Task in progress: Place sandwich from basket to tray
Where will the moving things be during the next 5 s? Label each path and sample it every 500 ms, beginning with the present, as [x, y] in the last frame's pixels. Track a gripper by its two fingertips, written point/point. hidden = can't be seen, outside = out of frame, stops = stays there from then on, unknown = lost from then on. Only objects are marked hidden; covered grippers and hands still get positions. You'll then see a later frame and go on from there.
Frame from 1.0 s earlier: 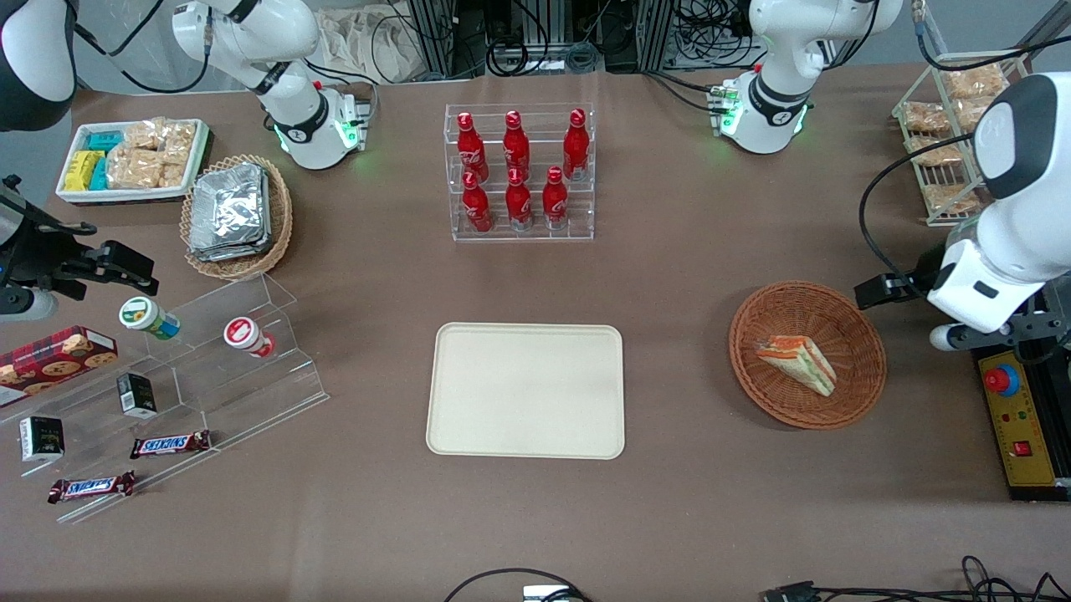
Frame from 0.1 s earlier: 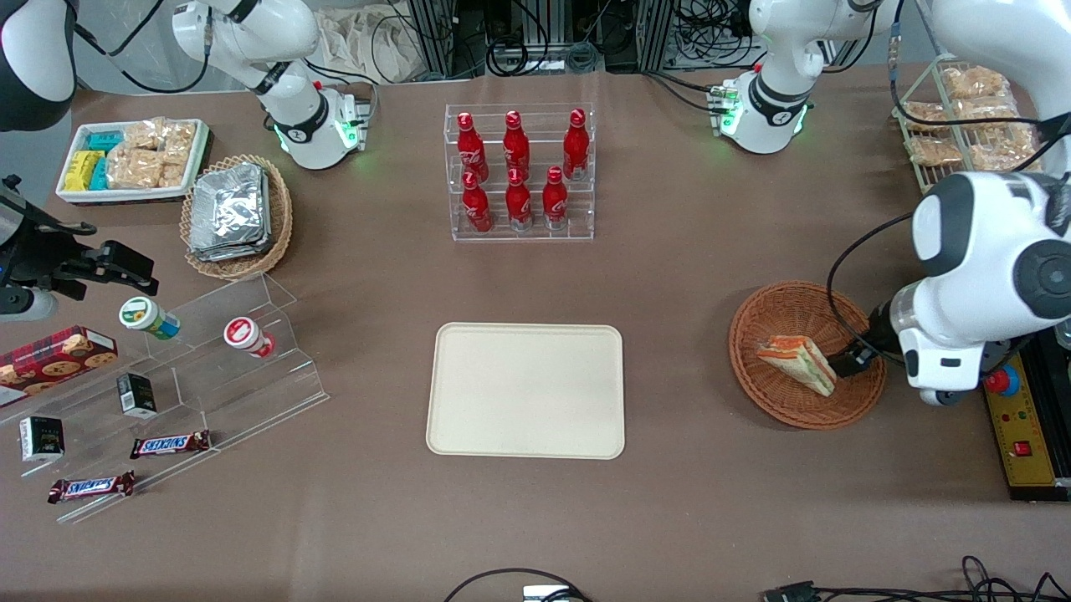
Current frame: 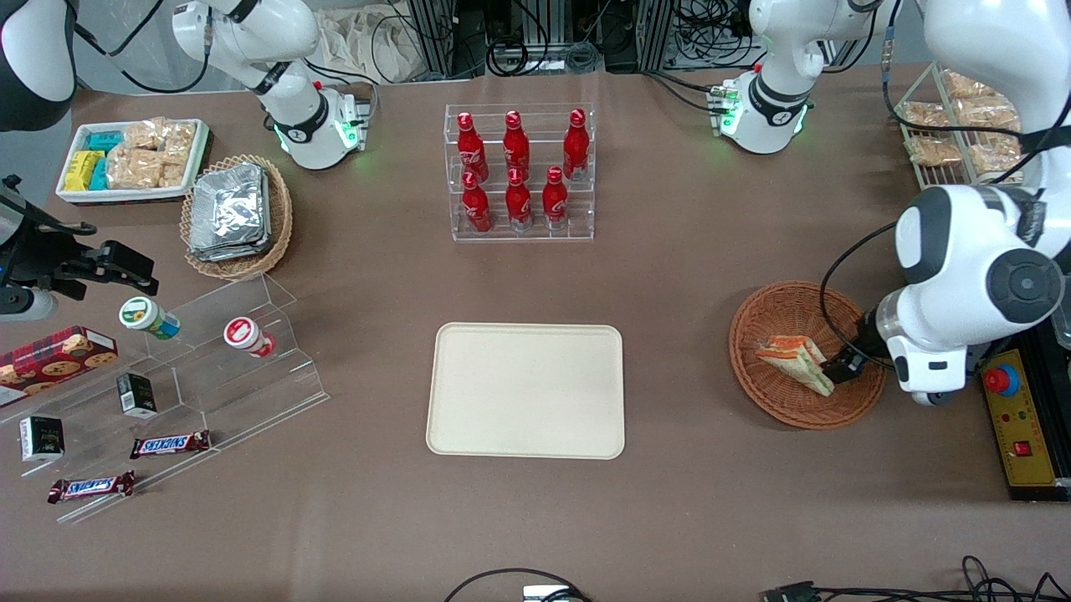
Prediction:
wrapped triangular sandwich: [798, 361] [798, 361] [798, 361] [798, 361] [802, 358] [727, 361] [660, 374] [594, 388] stops
gripper: [827, 368]/[858, 328] [809, 376]/[824, 332] [797, 378]/[810, 334] [793, 374]/[802, 342] [814, 362]/[820, 350] [732, 354]/[741, 348] [606, 376]/[614, 374] [589, 378]/[600, 377] [576, 381]/[619, 377] [654, 339]/[705, 328] [773, 300]/[830, 289]

